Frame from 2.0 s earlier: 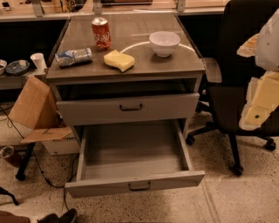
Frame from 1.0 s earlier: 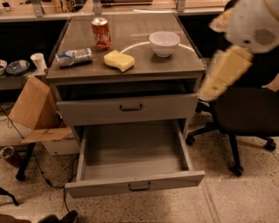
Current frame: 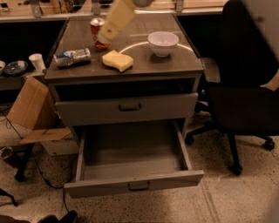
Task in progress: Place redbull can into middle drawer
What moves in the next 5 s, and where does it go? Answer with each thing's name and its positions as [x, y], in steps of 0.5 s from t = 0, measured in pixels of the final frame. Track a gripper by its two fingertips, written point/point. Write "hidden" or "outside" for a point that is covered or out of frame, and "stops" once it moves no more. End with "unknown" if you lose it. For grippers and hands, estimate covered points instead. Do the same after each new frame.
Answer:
robot gripper with yellow fingers: [102, 40]/[112, 1] [86, 37]/[93, 4] [78, 41]/[85, 10] [71, 58]/[80, 29] [61, 68]/[72, 41] [54, 68]/[67, 42] [51, 69]/[64, 44] [54, 70]/[67, 45] [61, 68]/[73, 46] [63, 66]/[74, 45] [61, 65]/[71, 45]

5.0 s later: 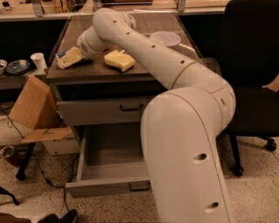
blue and silver Red Bull can: [73, 57] [72, 57] [72, 56] [75, 56] [82, 57] [95, 68] [120, 97] [137, 121] [141, 135] [140, 141] [141, 143]
robot gripper with yellow fingers: [61, 65]/[71, 45] [66, 63]/[71, 50] [71, 62]/[73, 51] [77, 61]/[79, 51] [87, 64]/[90, 52] [103, 75]/[104, 63] [128, 102]/[126, 92] [142, 124]/[139, 116] [145, 135]/[143, 129] [142, 140]/[145, 136] [139, 142]/[148, 141]

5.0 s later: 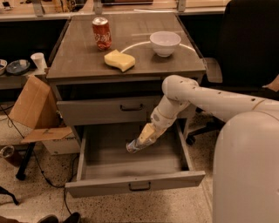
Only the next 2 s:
blue and silver Red Bull can: [141, 143] [145, 145] [151, 147] [153, 149] [156, 149]
robot gripper with yellow fingers: [139, 142]/[148, 141] [143, 143]/[152, 143] [149, 146]/[159, 145] [151, 148]/[161, 147] [154, 149]/[165, 149]

